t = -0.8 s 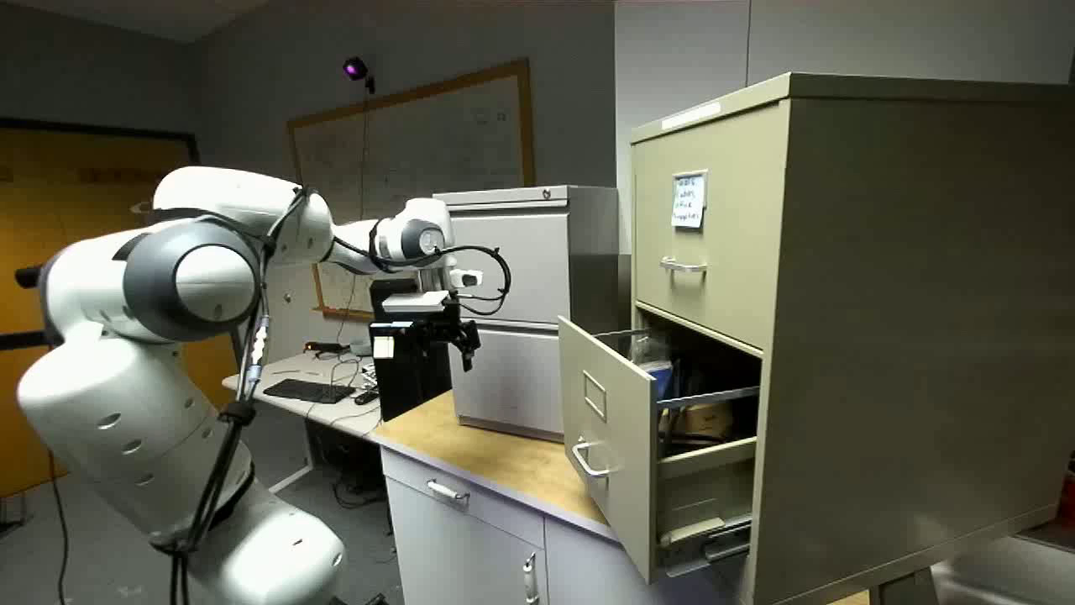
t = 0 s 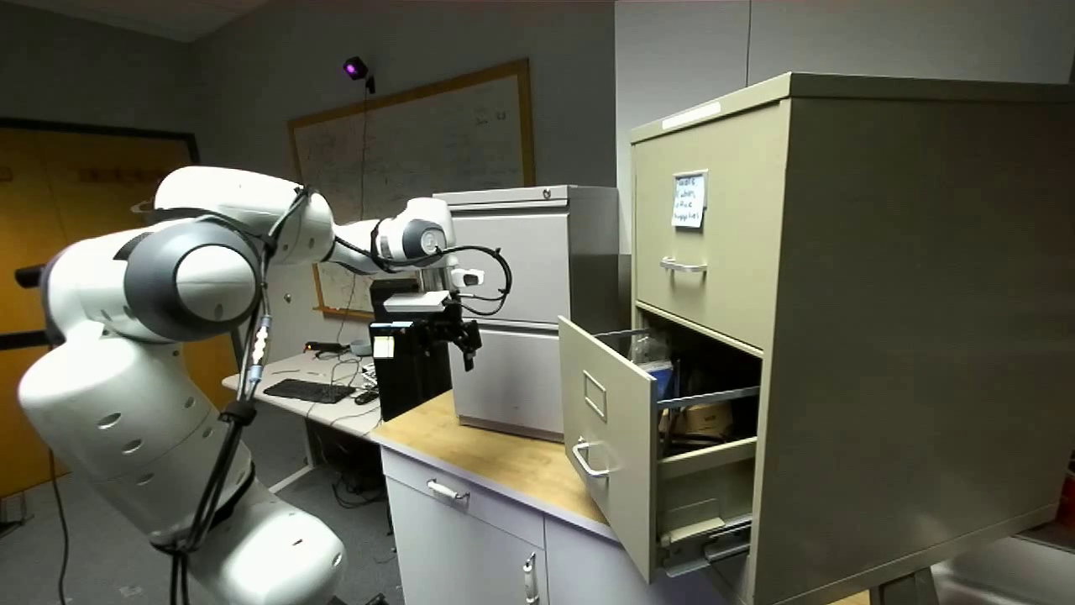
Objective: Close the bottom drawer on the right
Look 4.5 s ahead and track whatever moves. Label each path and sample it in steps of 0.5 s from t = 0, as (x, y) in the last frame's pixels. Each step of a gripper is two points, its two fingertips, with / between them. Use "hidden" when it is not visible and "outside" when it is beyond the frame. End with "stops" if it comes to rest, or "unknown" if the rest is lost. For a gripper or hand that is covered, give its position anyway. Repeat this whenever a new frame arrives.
beige filing cabinet drawer: (648, 442) (648, 442) (648, 442) (649, 442) (650, 442) (662, 436) (674, 431) (682, 427) (691, 424) (695, 422)
black robot gripper: (467, 371)/(470, 365) (499, 390)/(503, 384) (531, 409)/(535, 404) (547, 416)/(551, 411) (559, 422)/(564, 417) (581, 411)/(586, 406) (603, 400)/(608, 395) (619, 382)/(623, 376) (634, 363)/(636, 357) (642, 353)/(643, 346)

